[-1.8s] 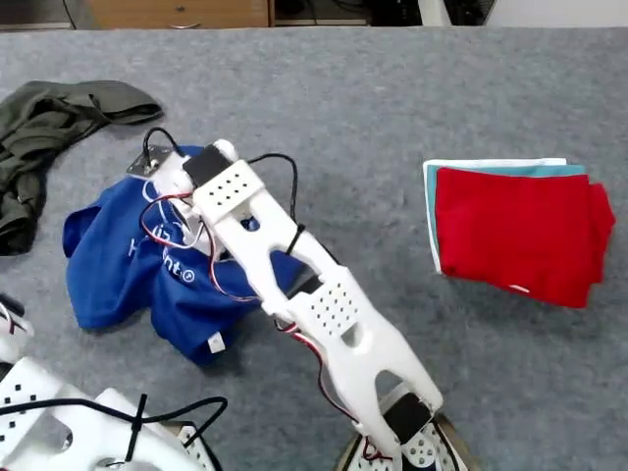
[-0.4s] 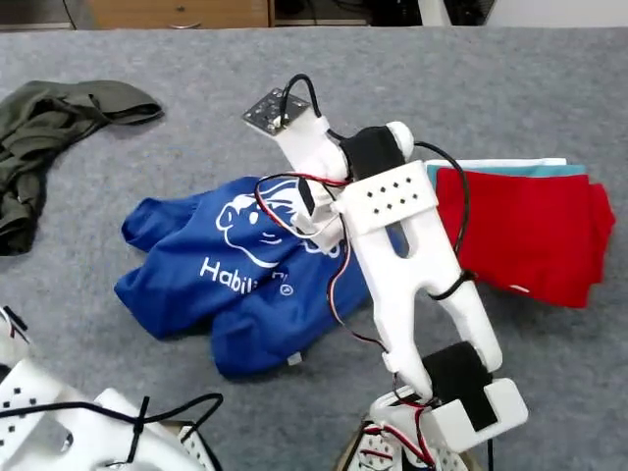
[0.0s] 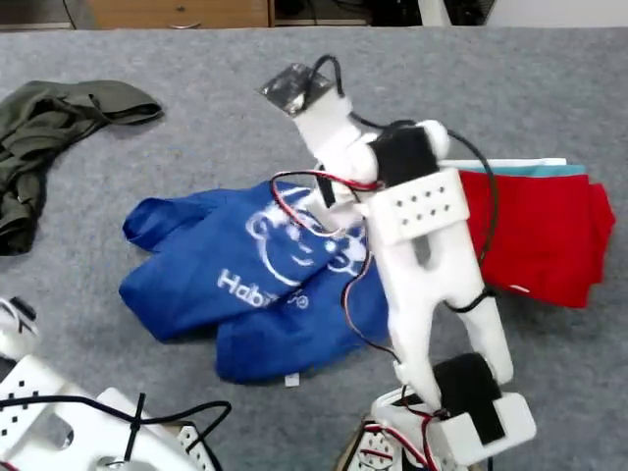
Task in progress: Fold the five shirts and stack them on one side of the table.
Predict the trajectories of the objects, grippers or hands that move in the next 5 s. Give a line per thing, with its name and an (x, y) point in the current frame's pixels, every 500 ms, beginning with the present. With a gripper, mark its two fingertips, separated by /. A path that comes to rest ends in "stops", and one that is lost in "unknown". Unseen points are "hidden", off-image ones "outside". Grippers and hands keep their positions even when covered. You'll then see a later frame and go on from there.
blue printed T-shirt: (265, 277) (265, 277) (265, 277) (270, 266) (285, 251) (297, 253) stops
left gripper: (27, 322)/(16, 329) (34, 339)/(23, 345) (34, 339)/(23, 346) (50, 331)/(37, 339) (107, 278)/(88, 286) (166, 208)/(142, 214) (188, 189)/(166, 197) (206, 171)/(184, 182) (205, 162)/(184, 177) (210, 173)/(194, 187) (216, 175)/(207, 181)
right gripper: (348, 213)/(326, 224) (267, 194)/(242, 207) (222, 220)/(199, 233) (237, 201)/(229, 207) (293, 165)/(285, 171) (317, 165)/(309, 171) (318, 169)/(310, 175) stops

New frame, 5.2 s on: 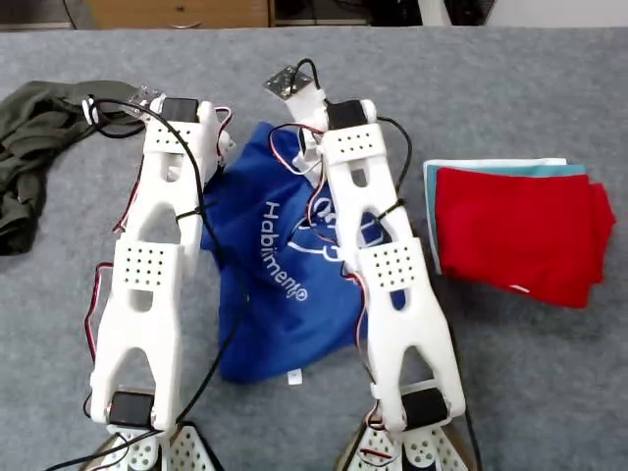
blue printed T-shirt: (297, 253) (292, 247) (261, 245) (197, 275) (154, 293) (140, 302) (165, 295) (186, 294) (204, 295) (218, 296) (218, 296)
left gripper: (217, 175)/(209, 181) (177, 169)/(169, 175) (77, 200)/(69, 206) outside outside outside (8, 282)/(2, 289) (30, 278)/(23, 286) (57, 273)/(50, 281) (81, 269)/(73, 276) (92, 267)/(85, 273)
right gripper: (319, 172)/(311, 178) (329, 162)/(307, 171) (332, 139)/(307, 148) (306, 171)/(282, 182) (257, 208)/(234, 222) (225, 239)/(211, 249) (273, 208)/(265, 215) (300, 196)/(288, 204) (318, 193)/(300, 202) (323, 189)/(301, 199) (287, 182)/(266, 192)

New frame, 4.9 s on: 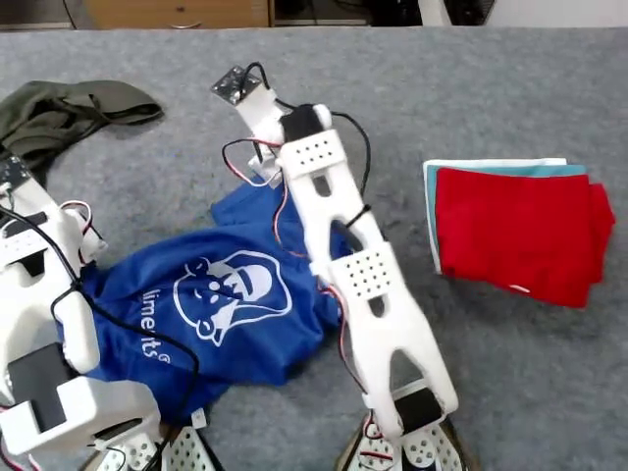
blue printed T-shirt: (218, 296) (218, 296) (218, 296) (219, 287) (222, 264) (230, 235) (262, 186) (283, 177) (296, 193) (309, 209) (320, 228)
left gripper: (92, 267)/(84, 273) (93, 266)/(85, 272) (93, 265)/(85, 272) (89, 255)/(81, 261) (78, 229)/(70, 236) (69, 208)/(61, 215) outside outside outside outside outside
right gripper: (289, 182)/(267, 192) (281, 183)/(264, 193) (275, 185)/(264, 193) (282, 164)/(274, 170) (304, 109)/(296, 115) (351, 57)/(341, 62) (496, 19)/(479, 21) (562, 3)/(543, 3) (575, 2)/(556, 2) (588, 1)/(569, 1) (604, 0)/(585, 0)

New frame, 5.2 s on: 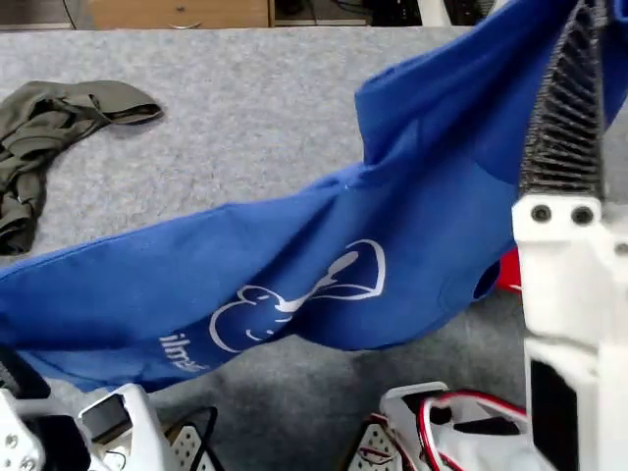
blue printed T-shirt: (324, 235) (240, 191) (243, 175) (236, 173) (237, 177) (245, 204) (250, 216) (253, 224) (256, 229) stops
left gripper: outside (4, 201)/(0, 208) (45, 118)/(37, 124) (51, 84)/(44, 90) (67, 98)/(59, 104) (83, 133)/(76, 139) (93, 147)/(85, 153) (98, 195)/(90, 200) (99, 230)/(91, 235) (99, 244)/(91, 249) (104, 260)/(96, 264)
right gripper: (610, 0)/(593, 0) (432, 10)/(417, 14) (339, 25)/(330, 29) (333, 25)/(323, 29) (339, 34)/(330, 39) (341, 77)/(333, 81) (361, 102)/(352, 107) (367, 127)/(358, 132) (376, 163)/(368, 167) (387, 205)/(379, 209) (392, 229)/(383, 233)

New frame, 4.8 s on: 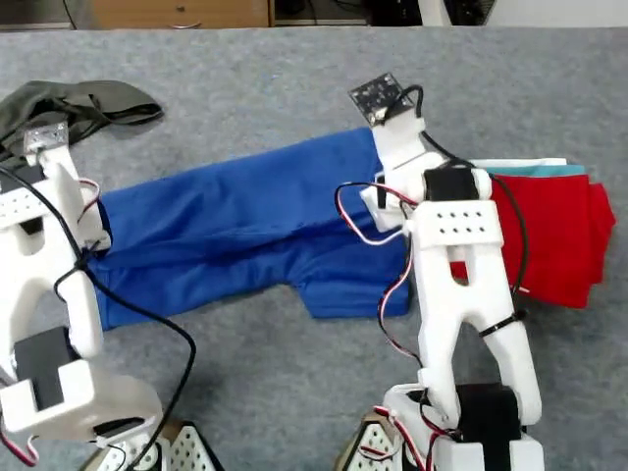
left gripper: (103, 253)/(95, 258) (105, 270)/(97, 274) (106, 282)/(98, 286) (104, 287)/(96, 291) (113, 294)/(102, 298) (113, 287)/(91, 296) (97, 257)/(74, 268) (108, 250)/(88, 259) (107, 246)/(91, 254) stops
right gripper: (391, 222)/(383, 226) (393, 241)/(384, 245) (394, 257)/(385, 261) (394, 268)/(386, 272) (394, 270)/(386, 274) (410, 269)/(391, 275) (394, 245)/(371, 252) (361, 231)/(339, 239) (349, 243)/(329, 251) (348, 270)/(330, 279) (359, 274)/(340, 282)

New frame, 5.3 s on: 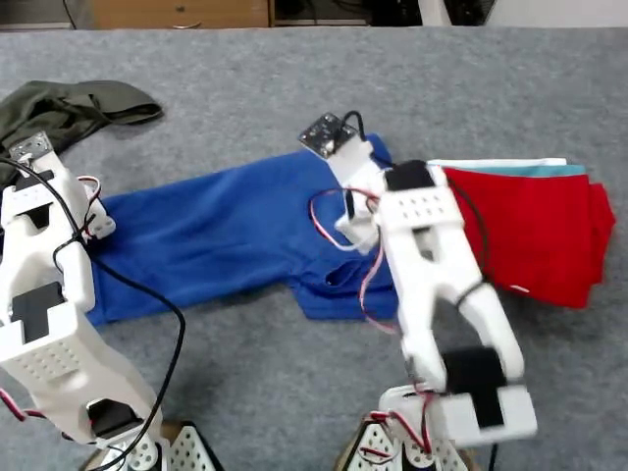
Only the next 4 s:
left gripper: (104, 242)/(90, 250) (104, 242)/(90, 250) (104, 242)/(90, 250) (104, 242)/(90, 250) (104, 242)/(90, 250) (104, 242)/(90, 250) (104, 242)/(90, 250) (103, 242)/(89, 250) (90, 222)/(74, 231)
right gripper: (371, 239)/(351, 248) (371, 267)/(351, 276) (372, 284)/(353, 292) (380, 258)/(360, 266) (376, 284)/(357, 292) (386, 243)/(365, 250) (375, 183)/(355, 190) (373, 163)/(353, 170) (374, 146)/(354, 153)

